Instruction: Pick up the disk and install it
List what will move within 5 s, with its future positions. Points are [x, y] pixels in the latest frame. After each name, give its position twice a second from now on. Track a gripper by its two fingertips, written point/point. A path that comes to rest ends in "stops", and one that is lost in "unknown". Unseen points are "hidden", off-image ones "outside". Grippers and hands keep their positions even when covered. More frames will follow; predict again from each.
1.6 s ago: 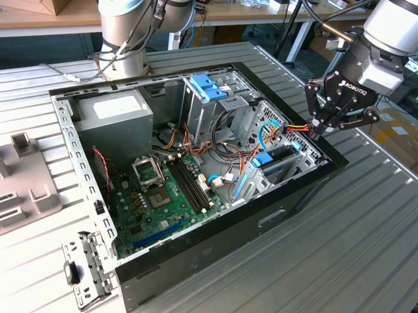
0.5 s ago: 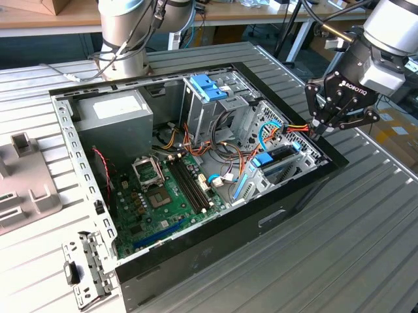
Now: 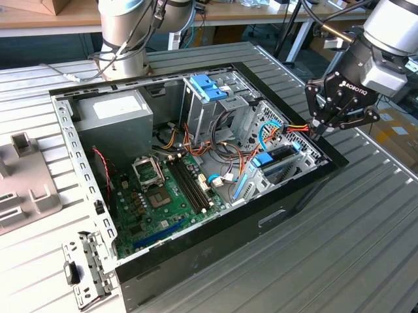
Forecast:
gripper: [315, 134]/[316, 134] [315, 134]/[316, 134] [315, 134]/[316, 135] [315, 134]/[316, 135] [316, 135]/[316, 135] [316, 135]/[316, 135] [310, 132]/[322, 137] [308, 131]/[324, 137] [310, 130]/[326, 136] [310, 129]/[326, 135] [308, 126]/[324, 132]

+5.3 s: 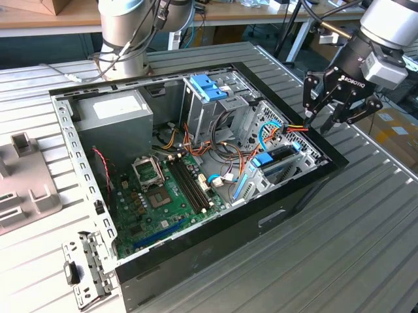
gripper: [307, 124]/[323, 130] [307, 124]/[323, 129] [307, 123]/[323, 129] [306, 123]/[322, 129] [305, 123]/[321, 128] [304, 123]/[320, 129] [303, 124]/[319, 130] [303, 124]/[319, 130] [306, 126]/[315, 129] stops

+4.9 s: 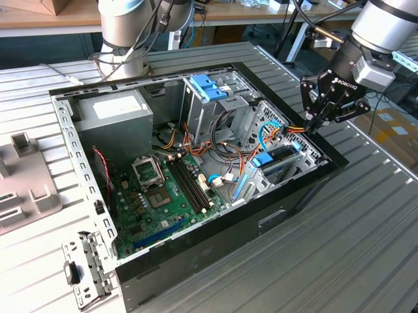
multicolored SATA power cable: [292, 130] [291, 129] [291, 129] [290, 129] [289, 129] [287, 131] [286, 132] [284, 133] [283, 134] stops
gripper: [308, 127]/[313, 129] [308, 126]/[313, 128] [308, 124]/[312, 126] [307, 124]/[312, 125] [305, 125]/[309, 126] [304, 127]/[308, 128] [302, 128]/[306, 130] [300, 130]/[305, 132] [299, 131]/[303, 133] [297, 132]/[301, 133] [296, 133]/[300, 134]

